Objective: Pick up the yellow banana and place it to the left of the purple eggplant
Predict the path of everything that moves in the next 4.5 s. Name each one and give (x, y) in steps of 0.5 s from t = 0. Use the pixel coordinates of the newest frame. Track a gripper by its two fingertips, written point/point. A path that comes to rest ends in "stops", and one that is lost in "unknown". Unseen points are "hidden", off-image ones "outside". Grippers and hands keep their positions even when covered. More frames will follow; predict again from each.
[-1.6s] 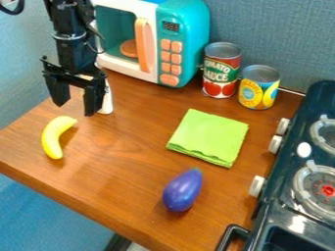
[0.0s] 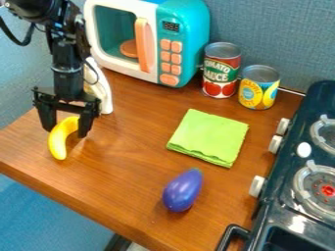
yellow banana: (63, 135) (61, 138) (68, 133) (89, 127) (117, 158) (131, 171) (135, 172) (137, 173) stops
black robot gripper: (49, 130)/(82, 137) (46, 139)/(71, 145) (52, 138)/(72, 144) (73, 131)/(92, 141) (100, 159)/(117, 172) (115, 173)/(131, 186) (118, 174)/(136, 187) (110, 148)/(130, 161) (92, 105)/(117, 117) (79, 70)/(106, 81)

